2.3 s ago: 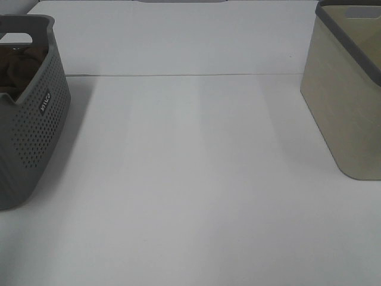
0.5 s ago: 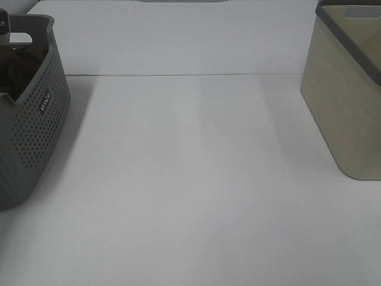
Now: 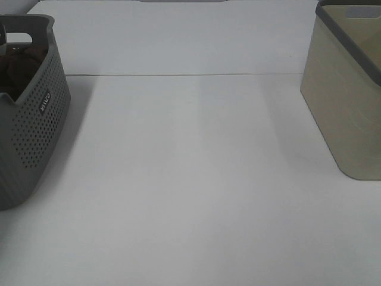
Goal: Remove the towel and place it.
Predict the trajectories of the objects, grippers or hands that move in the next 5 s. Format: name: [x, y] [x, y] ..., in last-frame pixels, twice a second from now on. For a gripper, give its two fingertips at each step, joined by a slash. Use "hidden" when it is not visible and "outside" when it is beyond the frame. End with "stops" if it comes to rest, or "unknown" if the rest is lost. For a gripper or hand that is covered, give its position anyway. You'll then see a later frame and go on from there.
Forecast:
brown towel: [18, 73] [18, 73] [18, 73] [16, 63] [21, 55] [71, 54] [122, 54] [148, 54] [147, 55] [147, 57] [146, 45]
right gripper: outside outside outside outside outside outside outside [251, 75]/[279, 51] [226, 76]/[242, 62] [203, 76]/[208, 71] [222, 52]/[224, 48]

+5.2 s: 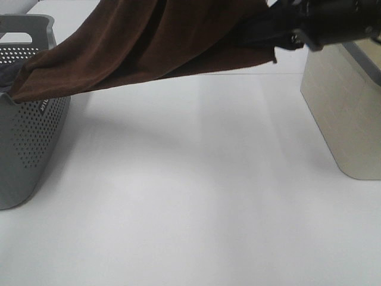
brown towel: [145, 38] [190, 70] [318, 89] [266, 63] [230, 47] [209, 45] [182, 40] [195, 44] [209, 49] [214, 51] [203, 54]

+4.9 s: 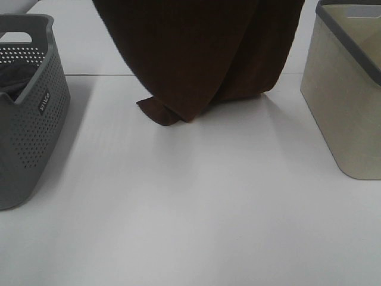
brown towel: [205, 50] [195, 76] [201, 122] [213, 177] [213, 192] [212, 200] stops
left gripper: outside [37, 60]/[44, 52] [49, 138]/[57, 130] [67, 261]/[75, 251] outside outside outside outside outside outside outside
right gripper: outside [351, 12]/[357, 14] [360, 62]/[365, 65] outside outside outside outside outside outside outside [292, 282]/[351, 285]

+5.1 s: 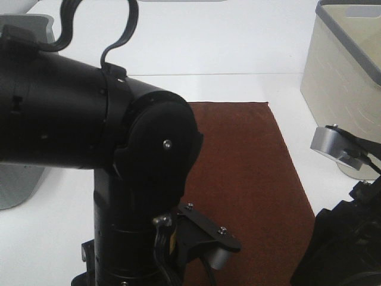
left gripper: outside outside outside outside [82, 189]/[141, 219] [92, 140]/[142, 153] [101, 91]/[143, 88] [110, 79]/[152, 75] [107, 79]/[149, 76] [102, 78]/[144, 78] [99, 78]/[142, 79]
right gripper: [292, 282]/[351, 285] [308, 277]/[379, 283] outside [326, 260]/[379, 273] [305, 161]/[358, 164] [287, 113]/[331, 115] [268, 64]/[304, 65] [262, 51]/[298, 51] [227, 46]/[261, 46] [233, 85]/[266, 86] [252, 94]/[285, 98]

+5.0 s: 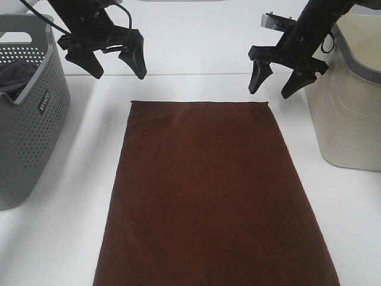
brown towel: [211, 203] [211, 203] [211, 203] [211, 203] [211, 203] [211, 203] [211, 204] [211, 204] [211, 196] [210, 186] [208, 182]
left gripper: [99, 78]/[142, 79] [98, 81]/[141, 83] [102, 97]/[142, 99] [107, 113]/[146, 114] [112, 119]/[151, 120] [129, 122]/[155, 122] [147, 123]/[159, 124] [156, 120]/[160, 121] [156, 98]/[160, 99] [155, 73]/[161, 73] [154, 61]/[160, 61]
right gripper: [252, 94]/[285, 98] [260, 96]/[293, 101] [255, 100]/[287, 105] [249, 101]/[279, 106] [248, 108]/[278, 111] [250, 111]/[270, 113] [251, 114]/[261, 113] [252, 113]/[256, 111] [252, 88]/[256, 87] [252, 63]/[256, 62] [252, 56]/[256, 55]

